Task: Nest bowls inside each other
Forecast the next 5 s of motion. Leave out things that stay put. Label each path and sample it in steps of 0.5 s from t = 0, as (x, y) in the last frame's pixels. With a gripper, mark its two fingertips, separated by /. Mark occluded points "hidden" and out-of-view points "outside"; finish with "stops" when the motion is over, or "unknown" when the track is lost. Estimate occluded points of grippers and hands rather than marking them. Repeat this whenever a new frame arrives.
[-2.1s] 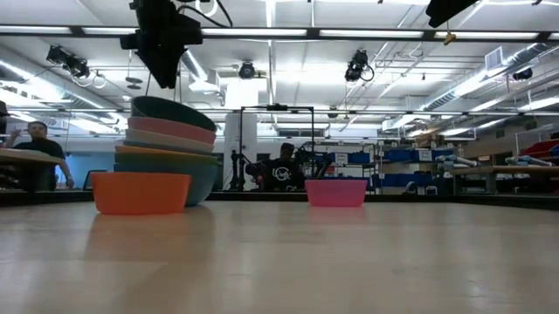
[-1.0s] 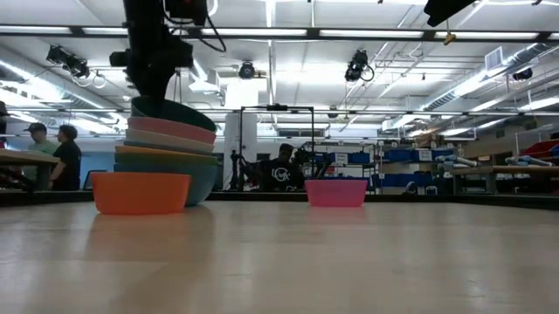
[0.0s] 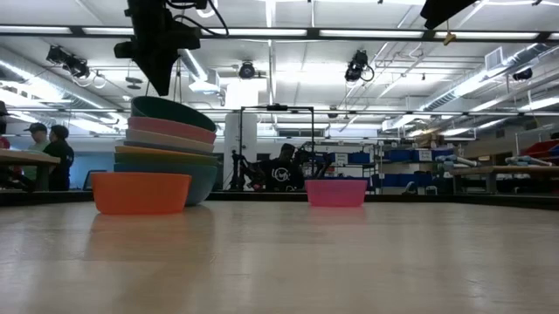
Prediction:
small bright pink bowl: (336, 193) (336, 193) (336, 193) (336, 193) (336, 193) (337, 191) (338, 181) (266, 76) (192, 54) (173, 113) hidden
robot's left gripper: (163, 95)/(165, 95) (151, 115)/(152, 115) (168, 100)/(169, 100) outside outside outside outside outside outside outside (135, 22)/(136, 20)
robot's right gripper: (426, 18)/(428, 27) (426, 18)/(428, 27) (425, 20)/(428, 28) (355, 105)/(363, 111) (319, 166)/(327, 169) (322, 193)/(330, 193) (323, 190)/(324, 190) (247, 40)/(247, 40) (173, 28)/(173, 28) (173, 83)/(178, 88) (220, 78)/(226, 85)

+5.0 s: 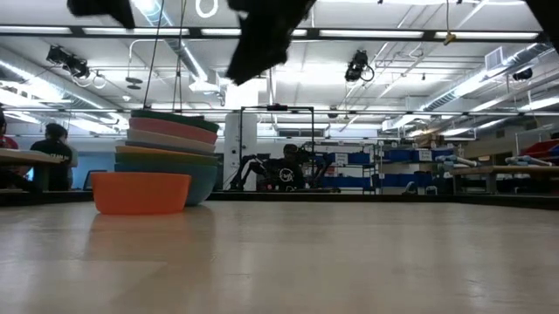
small orange bowl: (141, 193) (141, 193) (141, 193) (141, 193) (138, 193) (128, 194) (179, 61) (186, 96) (183, 114) (176, 118) (177, 120)
robot's left gripper: (133, 29)/(133, 27) (125, 122)/(127, 121) (103, 153)/(104, 153) (103, 154)/(111, 153) (93, 183)/(103, 187) (107, 190)/(108, 190) (165, 57)/(165, 57) (173, 85)/(173, 85) (171, 105)/(171, 105) stops
robot's right gripper: (227, 77)/(233, 83) outside outside outside outside outside outside outside outside outside outside

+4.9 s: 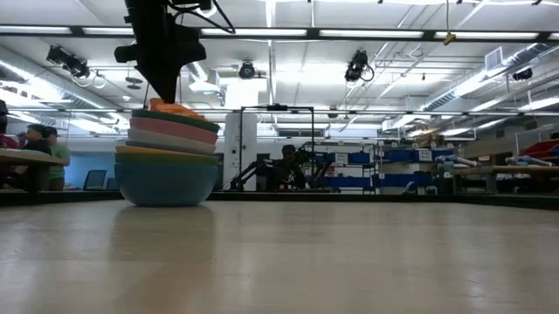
robot's left gripper: (168, 102)/(172, 103) (168, 101)/(172, 102) (239, 9)/(240, 4) outside outside outside (147, 49)/(144, 43) (148, 54)/(145, 49) (148, 52)/(145, 46) (148, 43)/(145, 37) (153, 77)/(151, 74)
robot's right gripper: outside outside outside outside outside outside (448, 27)/(429, 42) (445, 43)/(428, 57) outside (471, 9)/(450, 25) (457, 65)/(440, 75)

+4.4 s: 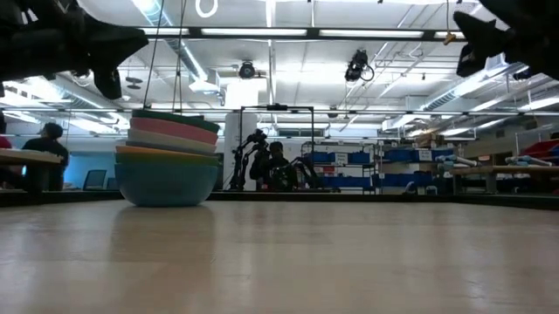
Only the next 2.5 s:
robot's left gripper: (148, 41)/(145, 35) (153, 77)/(152, 74) stops
robot's right gripper: outside/(454, 15) (457, 62)/(440, 72) stops

